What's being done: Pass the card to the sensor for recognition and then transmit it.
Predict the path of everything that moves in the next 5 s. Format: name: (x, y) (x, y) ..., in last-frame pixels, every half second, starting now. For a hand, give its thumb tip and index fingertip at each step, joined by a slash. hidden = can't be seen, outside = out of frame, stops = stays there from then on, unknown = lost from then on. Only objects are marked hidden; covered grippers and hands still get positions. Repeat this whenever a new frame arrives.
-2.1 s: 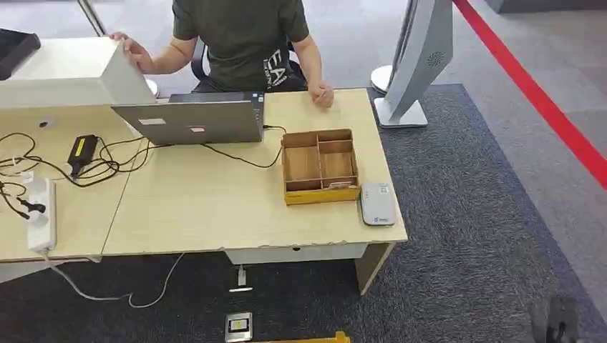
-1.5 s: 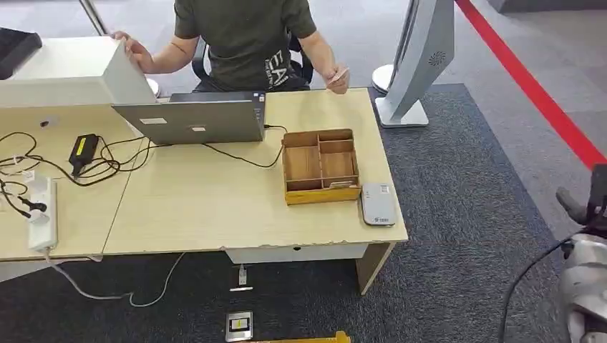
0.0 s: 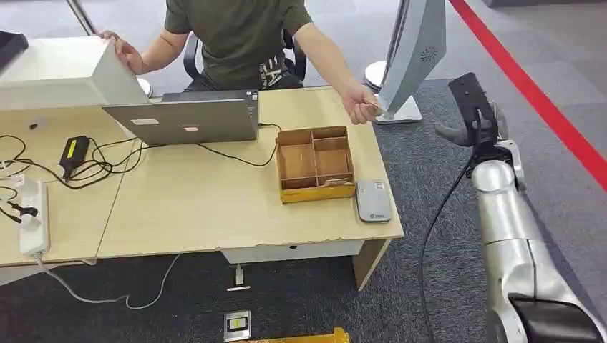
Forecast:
white card: (377, 107) (387, 101) (381, 112) (383, 126) (388, 128) (388, 135) (384, 156) (380, 178) (378, 192) stops
human hand on the left: (118, 50)/(101, 35) (128, 46)/(112, 31) stops
human hand on the right: (376, 102)/(375, 112) (387, 98)/(384, 106) (385, 108)/(378, 114) (388, 119)/(376, 121) (392, 122)/(380, 126) (383, 110)/(375, 117) (349, 108)/(345, 117) (315, 107)/(316, 117) (294, 106)/(298, 117) stops
robot hand: (436, 126)/(484, 94) (396, 137)/(429, 83) (383, 133)/(406, 87) (378, 133)/(392, 92) (379, 134)/(383, 114) (385, 141)/(382, 131) (381, 162)/(379, 152) (378, 183)/(376, 174) (377, 197)/(375, 188) stops

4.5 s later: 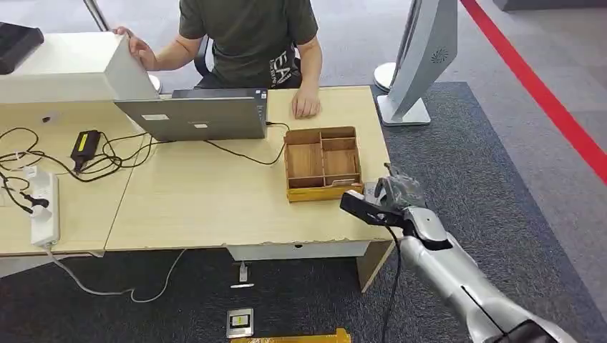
white card: (380, 194) (379, 194) (371, 200) (387, 168) (376, 108) (343, 101) (333, 105) (322, 97) (302, 96) stops
human hand on the right: (293, 106)/(298, 117) (293, 106)/(298, 117) (294, 106)/(299, 117) (293, 106)/(298, 117) (293, 106)/(298, 117) (305, 92)/(303, 98) (328, 103)/(311, 105) (324, 88)/(313, 95) (296, 84)/(302, 90) (297, 92)/(306, 100) (297, 97)/(305, 105)
robot hand: (379, 199)/(377, 190) (377, 199)/(376, 190) (369, 204)/(366, 195) (383, 174)/(379, 166) (376, 117)/(368, 107) (344, 112)/(337, 102) (333, 121)/(329, 105) (328, 124)/(333, 86) (339, 157)/(348, 103) (358, 208)/(380, 146) (354, 243)/(383, 173)

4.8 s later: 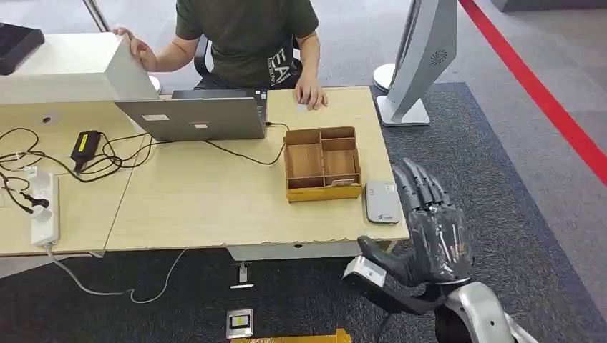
human hand on the left: (132, 49)/(113, 31) (133, 49)/(114, 30) (134, 49)/(115, 31) (134, 49)/(115, 31) (134, 49)/(115, 31) (184, 51)/(181, 42) (239, 67)/(239, 72) (247, 81)/(242, 90) (237, 87)/(231, 95) stops
human hand on the right: (298, 97)/(307, 105) (297, 97)/(303, 105) (295, 98)/(298, 106) (295, 99)/(299, 108) (294, 99)/(297, 108) (296, 94)/(300, 101) (270, 61)/(268, 68) outside outside outside outside
robot hand: (362, 240)/(395, 168) (342, 247)/(365, 180) (338, 221)/(336, 164) (339, 203)/(331, 148) (341, 202)/(337, 151) (349, 204)/(348, 153) (357, 206)/(359, 157) (355, 207)/(358, 159) (348, 208)/(350, 161) (341, 210)/(342, 164) (337, 208)/(338, 165)

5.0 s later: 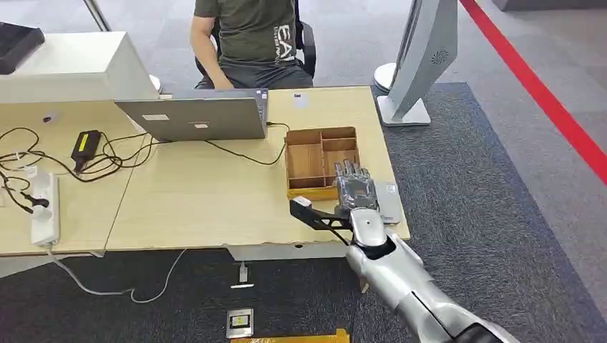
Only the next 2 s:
wooden organizer box: (322, 165) (327, 179) stops
robot hand: (337, 208)/(338, 165) (337, 204)/(339, 180) (334, 202)/(335, 177) (323, 187)/(318, 157) (312, 171)/(300, 132)

